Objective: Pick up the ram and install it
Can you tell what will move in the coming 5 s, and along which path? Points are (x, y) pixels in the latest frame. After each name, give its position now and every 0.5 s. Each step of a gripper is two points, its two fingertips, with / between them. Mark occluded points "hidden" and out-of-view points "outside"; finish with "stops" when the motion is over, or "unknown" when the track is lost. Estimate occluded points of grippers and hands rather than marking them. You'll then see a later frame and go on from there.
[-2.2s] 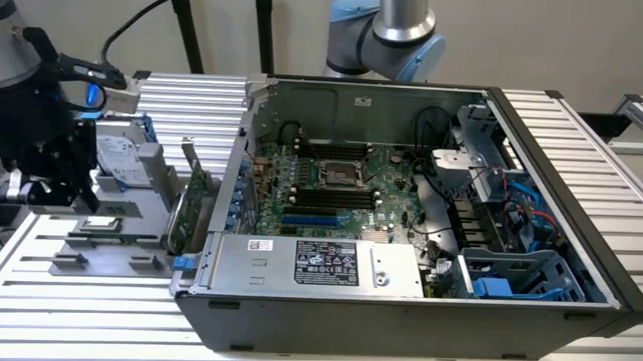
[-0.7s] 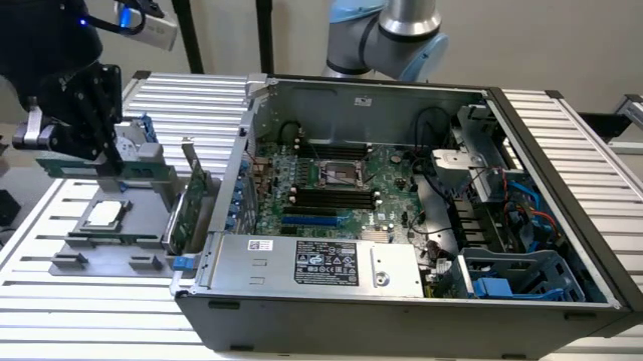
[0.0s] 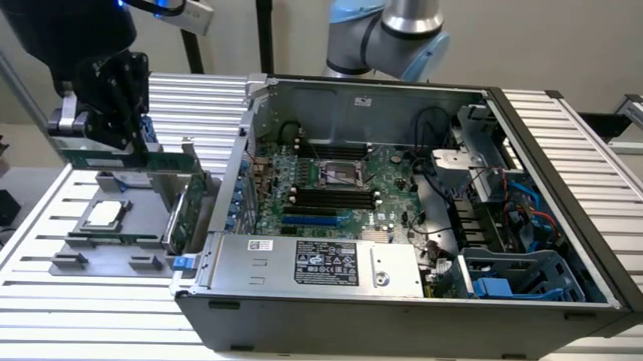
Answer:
green RAM stick: (131, 160) (152, 161) (174, 161) (196, 161) (219, 161) (241, 162) (263, 162) (279, 161) (296, 160) (312, 159) (323, 157)
gripper: (141, 161)/(141, 161) (163, 161)/(163, 161) (185, 162)/(185, 162) (207, 162)/(207, 162) (229, 162)/(229, 162) (251, 163)/(251, 163) (272, 164)/(272, 164) (293, 165)/(293, 165) (313, 165)/(313, 165) (324, 162)/(324, 162) (331, 158)/(331, 158)

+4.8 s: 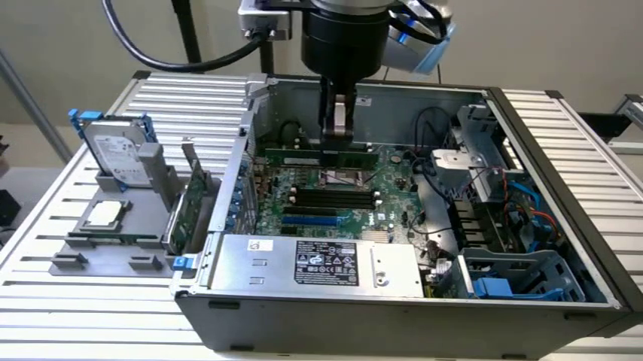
green RAM stick: (321, 158) (324, 154) (327, 150) (330, 146) (333, 144) (336, 146) stops
gripper: (329, 160)/(329, 160) (333, 156)/(333, 156) (335, 152)/(335, 152) (336, 147)/(336, 147) (337, 145)/(337, 145) (341, 147)/(341, 147) stops

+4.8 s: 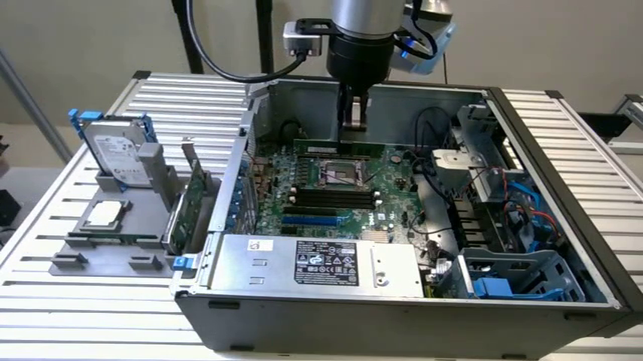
green RAM stick: (339, 148) (339, 150) (338, 153) (338, 157) (337, 162) (337, 166) (337, 171) (336, 175) (336, 180) (335, 184) (335, 188)
gripper: (343, 149)/(343, 149) (343, 150)/(343, 150) (342, 154)/(342, 154) (342, 158)/(342, 158) (341, 163)/(341, 163) (340, 167)/(340, 167) (340, 172)/(340, 172) (339, 176)/(339, 176) (339, 181)/(339, 181) (338, 184)/(338, 184) (338, 188)/(338, 188)

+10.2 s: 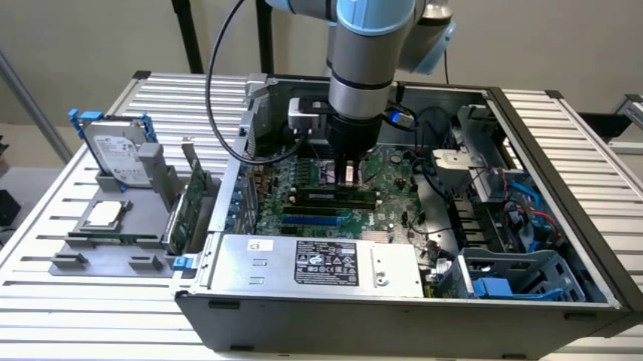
gripper: (339, 196)/(339, 196) (339, 197)/(339, 197) (340, 173)/(341, 211) (341, 165)/(343, 203) (341, 186)/(341, 186) stops

